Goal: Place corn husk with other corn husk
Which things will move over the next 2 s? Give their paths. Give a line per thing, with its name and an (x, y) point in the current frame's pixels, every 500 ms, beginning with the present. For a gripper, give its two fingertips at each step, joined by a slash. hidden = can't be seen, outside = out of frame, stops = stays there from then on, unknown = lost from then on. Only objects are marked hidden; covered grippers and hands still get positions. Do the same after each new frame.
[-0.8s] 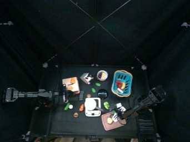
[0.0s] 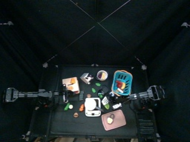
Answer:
green corn husk: (101, 96) (94, 88) (93, 88) (93, 88) (95, 86)
robot's right gripper: (100, 100)/(103, 96) (93, 90)/(97, 88) (90, 91)/(94, 88) (91, 90)/(95, 88) (93, 89)/(97, 86)

